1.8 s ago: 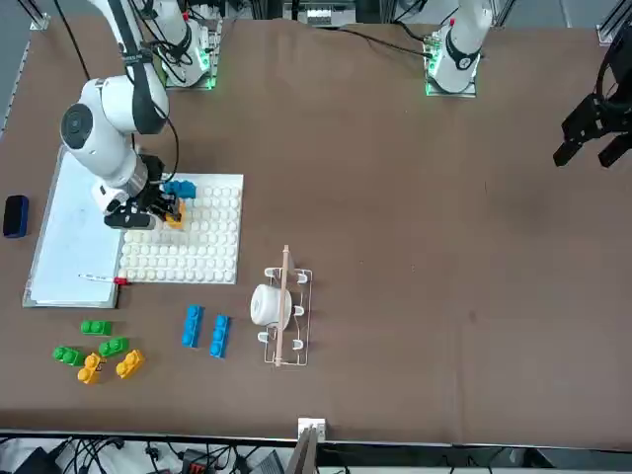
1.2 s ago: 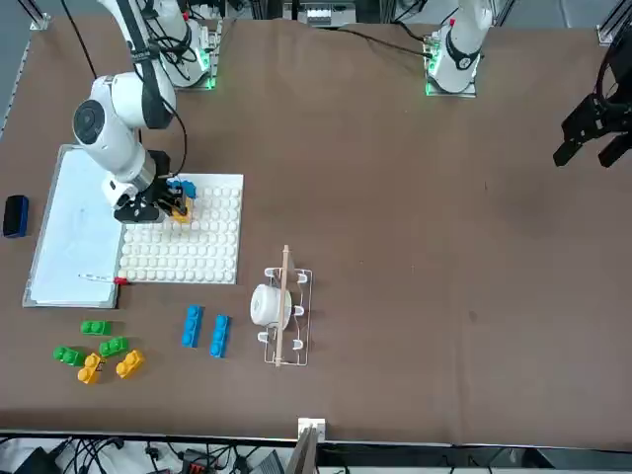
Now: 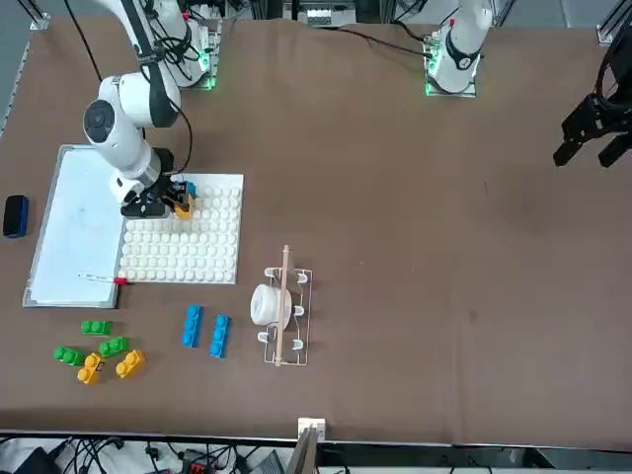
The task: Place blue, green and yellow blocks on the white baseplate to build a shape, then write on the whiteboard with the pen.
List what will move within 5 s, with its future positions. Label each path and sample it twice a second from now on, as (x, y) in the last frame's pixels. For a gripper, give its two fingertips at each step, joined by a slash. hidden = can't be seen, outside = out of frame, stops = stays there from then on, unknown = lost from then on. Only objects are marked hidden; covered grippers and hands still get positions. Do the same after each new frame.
left gripper: (175, 209)/(189, 208) (175, 210)/(189, 209) (175, 210)/(189, 210) (176, 210)/(190, 210) (177, 210)/(191, 210) (178, 210)/(192, 210) (178, 210)/(192, 210) (176, 213)/(194, 213) (167, 218)/(193, 218) (147, 233)/(178, 234) (139, 260)/(171, 261)

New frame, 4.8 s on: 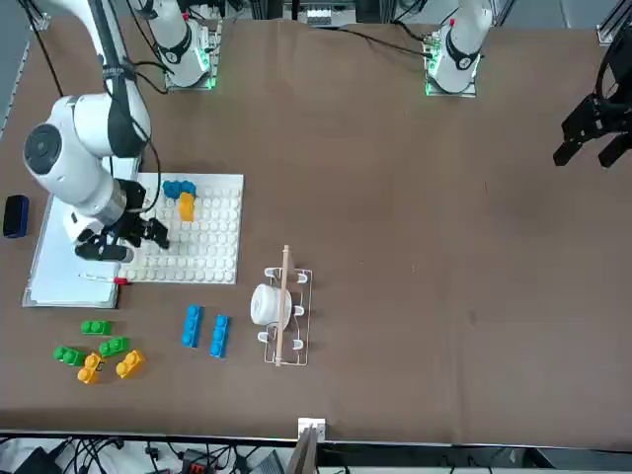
long blue block: (192, 326) (192, 326) (192, 326) (192, 326) (192, 326) (192, 326) (192, 326) (192, 326) (192, 326) (188, 325) (175, 319)
left gripper: (134, 245)/(166, 246) (143, 275)/(175, 276) (151, 305)/(185, 305) (161, 316)/(191, 320) (170, 319)/(197, 324) (174, 321)/(200, 326) (177, 322)/(202, 328) (179, 323)/(203, 329) (181, 324)/(203, 330) (181, 324)/(196, 328) (167, 318)/(181, 326)

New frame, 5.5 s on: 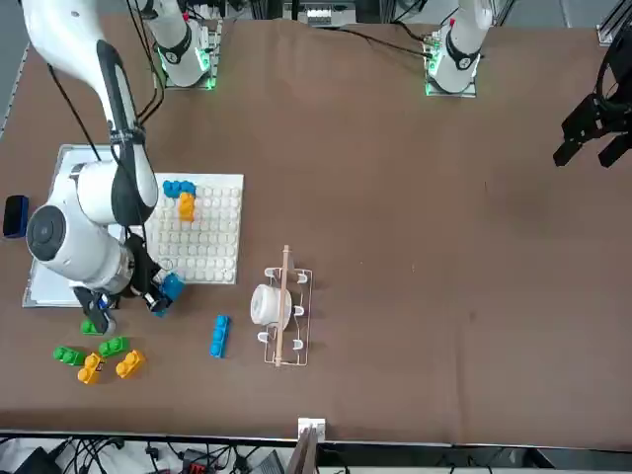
long blue block: (166, 294) (164, 263) (167, 245) (166, 236) (170, 226) (170, 224) stops
left gripper: (157, 294)/(168, 306) (155, 262)/(163, 276) (164, 240)/(165, 257) (164, 230)/(163, 246) (167, 220)/(166, 236) (169, 217)/(167, 234) stops

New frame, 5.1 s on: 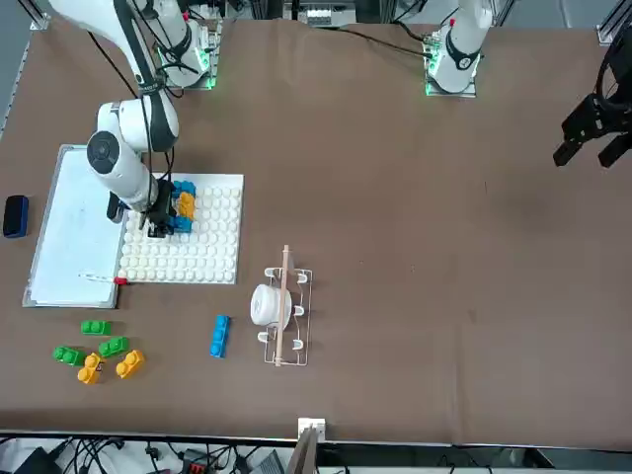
left gripper: (174, 217)/(172, 233) (175, 217)/(173, 234) (173, 214)/(169, 237) (171, 210)/(165, 242) (154, 213)/(152, 249) (139, 225)/(146, 260) (128, 253)/(146, 282) (124, 286)/(150, 307) (116, 307)/(145, 324) (106, 322)/(136, 333) (108, 341)/(138, 352)

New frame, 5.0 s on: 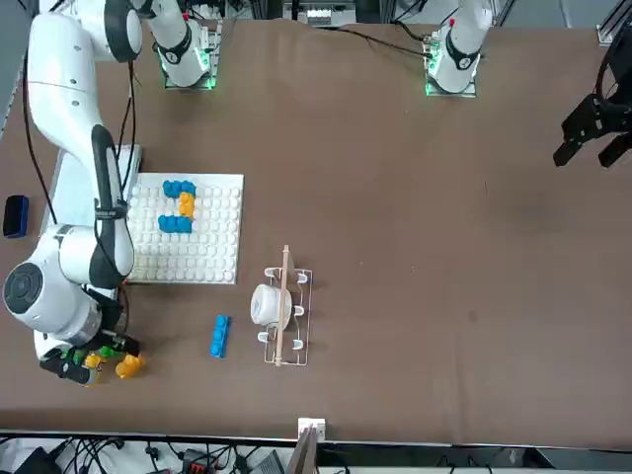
left gripper: (108, 341)/(138, 352) (104, 336)/(128, 355) (101, 331)/(115, 357) (102, 330)/(112, 358) stops

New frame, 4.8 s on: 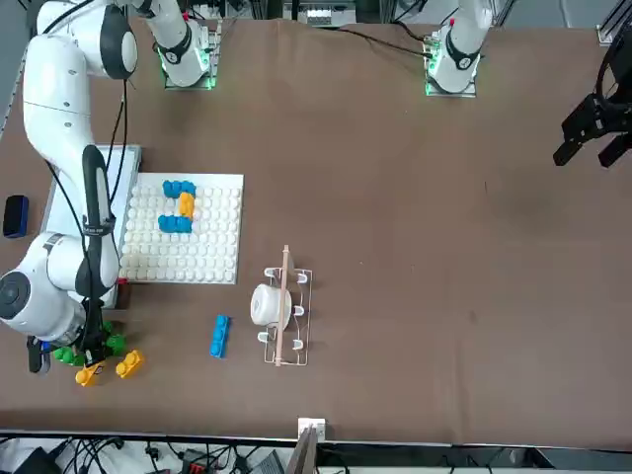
green block: (112, 346) (110, 347) (110, 339) (119, 327) (137, 312) (148, 294) (155, 273) (157, 253) (157, 244) (159, 241) (161, 241)
left gripper: (105, 339)/(111, 355) (103, 340)/(109, 356) (102, 332)/(110, 349) (111, 320)/(120, 336) (127, 304)/(138, 320) (139, 286)/(151, 302) (145, 267)/(157, 280) (145, 251)/(159, 258) (147, 240)/(161, 244) (149, 236)/(164, 239) (152, 236)/(166, 238)

